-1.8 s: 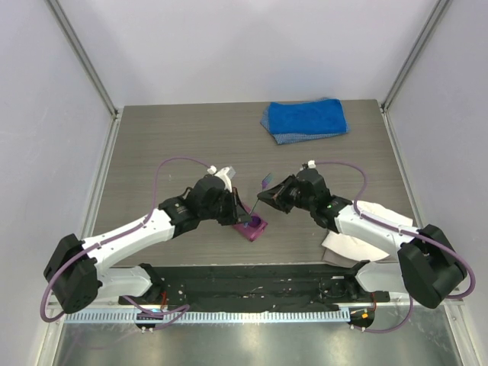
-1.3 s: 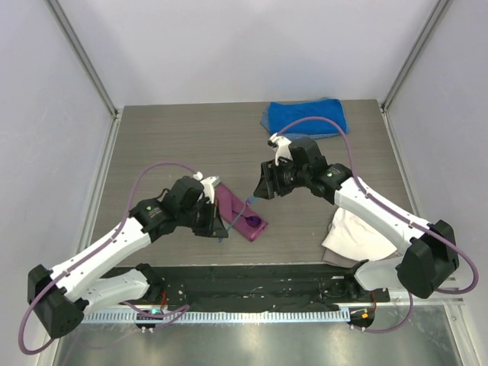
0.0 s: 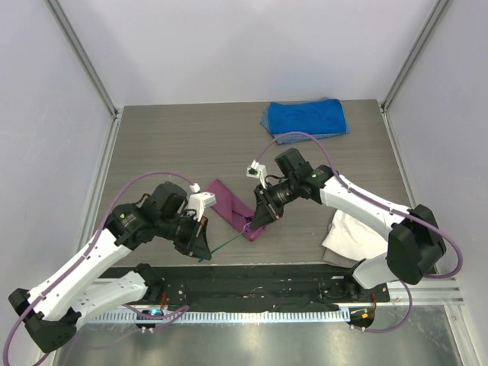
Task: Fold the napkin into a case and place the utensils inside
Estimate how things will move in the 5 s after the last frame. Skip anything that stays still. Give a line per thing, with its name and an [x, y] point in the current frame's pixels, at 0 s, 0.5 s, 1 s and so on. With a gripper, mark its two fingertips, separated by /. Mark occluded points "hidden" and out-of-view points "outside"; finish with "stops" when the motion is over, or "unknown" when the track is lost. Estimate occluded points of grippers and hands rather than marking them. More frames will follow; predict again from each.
iridescent fork: [231, 240] [238, 225] [267, 210] [266, 210] [258, 212] [249, 208] [241, 204] [239, 204] [236, 203] stops
robot's left gripper: [212, 257]/[212, 257] [187, 226]/[205, 227] [204, 194]/[208, 193] [208, 190]/[210, 189] [211, 195]/[213, 194] [211, 201]/[213, 200] [210, 201]/[212, 200] [203, 182]/[204, 181] stops
robot's right gripper: [252, 226]/[252, 225] [261, 223]/[261, 223] [284, 219]/[284, 219] [281, 219]/[282, 219] [275, 222]/[275, 222] [268, 219]/[268, 219] [259, 215]/[259, 215] [256, 215]/[256, 215] [253, 215]/[253, 215] [250, 210]/[250, 210] [250, 207]/[254, 209]

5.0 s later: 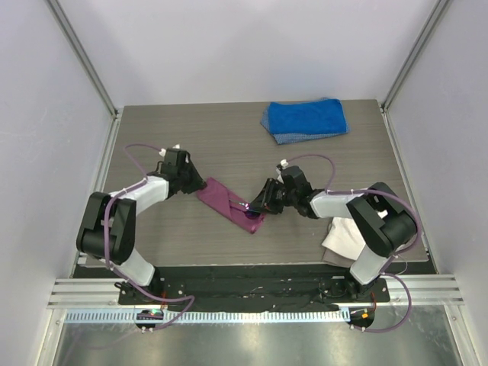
robot's left gripper: [203, 186]/[206, 184] [199, 180]/[205, 176] [200, 182]/[205, 179] [201, 188]/[206, 185] [202, 189]/[207, 186] [204, 186]/[210, 182] [204, 195]/[210, 191] [205, 200]/[211, 196] stops
robot's right gripper: [250, 206]/[254, 208] [249, 207]/[256, 210] [251, 208]/[259, 209] [249, 209]/[255, 209] [252, 208]/[260, 208] [253, 205]/[263, 205] [249, 215]/[256, 214] [247, 217]/[256, 215] [253, 217]/[263, 215] [250, 220]/[257, 219] [255, 200]/[265, 198]

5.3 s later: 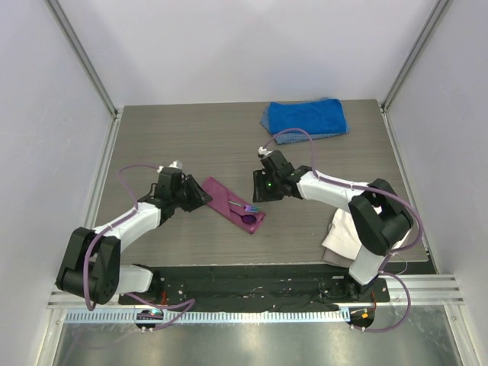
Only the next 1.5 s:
robot's right gripper: [254, 200]/[263, 199] [254, 204]/[261, 203] [256, 208]/[259, 207] [251, 210]/[256, 209]

